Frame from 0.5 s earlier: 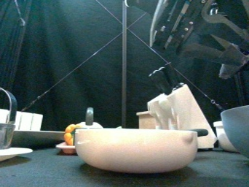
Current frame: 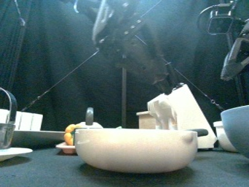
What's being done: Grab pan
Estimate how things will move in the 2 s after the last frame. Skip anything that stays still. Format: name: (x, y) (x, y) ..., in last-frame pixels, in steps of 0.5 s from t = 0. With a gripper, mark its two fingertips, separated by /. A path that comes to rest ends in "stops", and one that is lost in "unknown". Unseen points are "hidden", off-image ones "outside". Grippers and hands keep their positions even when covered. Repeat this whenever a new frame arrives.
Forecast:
white pan: (137, 149) (137, 149) (137, 149) (132, 142) (118, 142)
left gripper: (165, 79)/(162, 81) (114, 109)/(112, 110) (101, 128)/(98, 128) (86, 145)/(86, 141) (88, 148)/(88, 144)

